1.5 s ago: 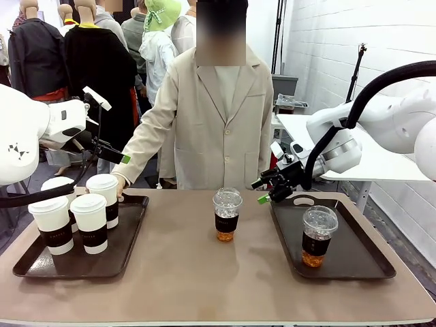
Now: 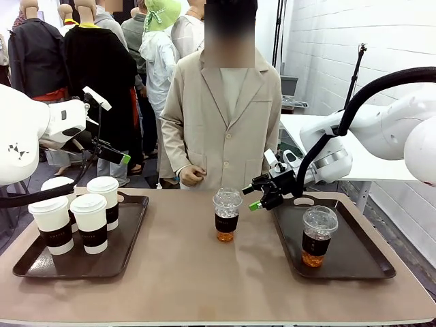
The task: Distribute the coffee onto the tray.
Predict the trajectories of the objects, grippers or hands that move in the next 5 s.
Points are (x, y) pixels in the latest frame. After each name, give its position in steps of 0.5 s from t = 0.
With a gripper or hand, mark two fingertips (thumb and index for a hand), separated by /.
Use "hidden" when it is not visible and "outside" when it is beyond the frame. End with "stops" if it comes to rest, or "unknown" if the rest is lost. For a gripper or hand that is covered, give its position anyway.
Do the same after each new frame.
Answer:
clear iced coffee cup with black sleeve: (227, 215) (227, 215) (227, 215) (226, 216) (225, 216) (225, 216) (225, 215) (224, 215) (227, 213) (242, 191) (260, 193)
hand on the left: (206, 173)/(201, 180) (201, 174)/(196, 180) (185, 186)/(176, 189) outside outside outside outside outside outside outside outside
robot's right gripper: (244, 194)/(250, 208) (239, 202)/(246, 216) (236, 206)/(244, 221) (231, 209)/(240, 224) (228, 211)/(236, 226) (225, 210)/(232, 224) (221, 212)/(228, 227) (220, 214)/(224, 223) (223, 210)/(226, 219) (238, 191)/(241, 198) (263, 186)/(265, 193)

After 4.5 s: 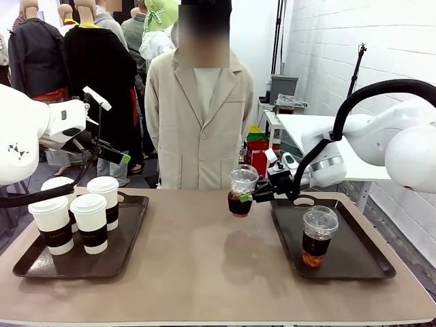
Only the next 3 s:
clear iced coffee cup with black sleeve: (242, 191) (260, 193) (278, 195) (293, 197) (298, 200) stops
robot's right gripper: (238, 191)/(241, 198) (263, 186)/(265, 193) (280, 192)/(282, 199) (290, 199)/(292, 205) (295, 201)/(296, 207) (295, 202)/(298, 210) (302, 199)/(305, 209)

